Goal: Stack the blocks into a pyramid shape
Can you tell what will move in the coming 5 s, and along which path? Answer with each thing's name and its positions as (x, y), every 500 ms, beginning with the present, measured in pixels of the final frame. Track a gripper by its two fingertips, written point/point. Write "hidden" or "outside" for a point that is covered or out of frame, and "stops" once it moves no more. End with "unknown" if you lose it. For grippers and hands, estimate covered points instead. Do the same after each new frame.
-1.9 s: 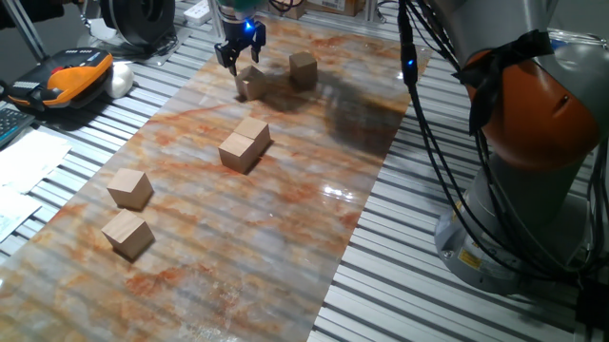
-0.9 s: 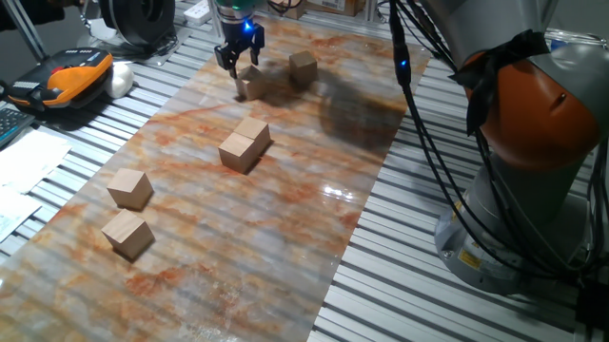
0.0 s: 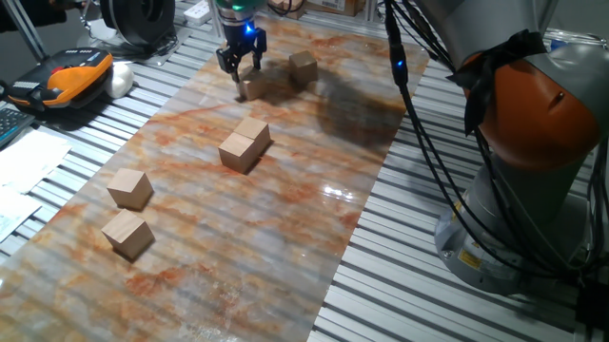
wooden cube: (250, 83) (250, 83) (250, 83) (253, 85) (255, 88) (260, 90) (262, 93) (258, 97) stops
gripper: (236, 78)/(255, 67) (237, 81)/(256, 69) (238, 81)/(255, 72) (239, 81)/(256, 72) (242, 85)/(259, 75) (249, 88)/(267, 79) (251, 85)/(271, 78) (244, 94)/(265, 87) stops

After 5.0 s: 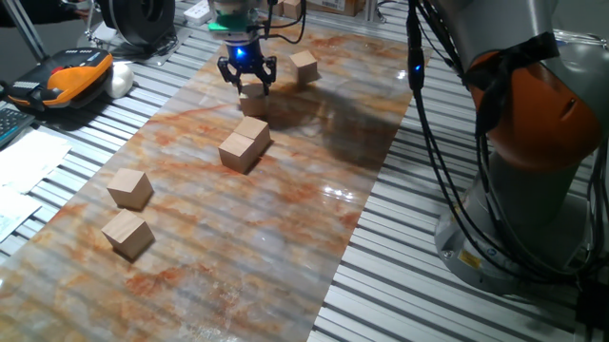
wooden cube: (254, 100) (254, 100) (254, 100) (254, 100) (256, 99) (264, 97) (267, 99) (272, 100) (276, 104) (274, 107) (274, 111)
gripper: (243, 91)/(264, 92) (243, 92)/(264, 91) (243, 91)/(264, 92) (243, 92)/(264, 92) (244, 91)/(266, 91) (252, 89)/(274, 90) (257, 88)/(278, 92) (262, 90)/(282, 95) (266, 93)/(286, 98) (265, 99)/(285, 104) (266, 104)/(286, 109)

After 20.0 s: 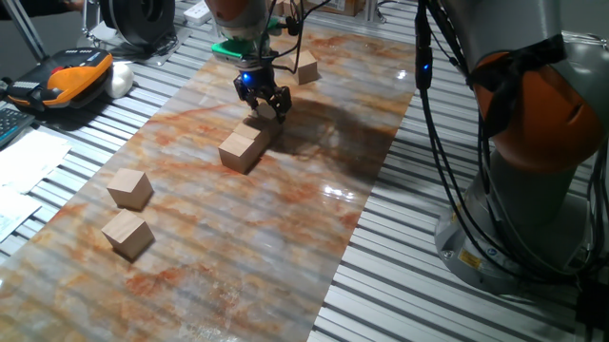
gripper: (258, 113)/(280, 120) (254, 108)/(282, 119) (255, 105)/(283, 115) (255, 103)/(283, 113) (256, 92)/(285, 103) (266, 89)/(284, 94) (275, 93)/(280, 93) (280, 92)/(280, 92) (288, 86)/(288, 86) stops

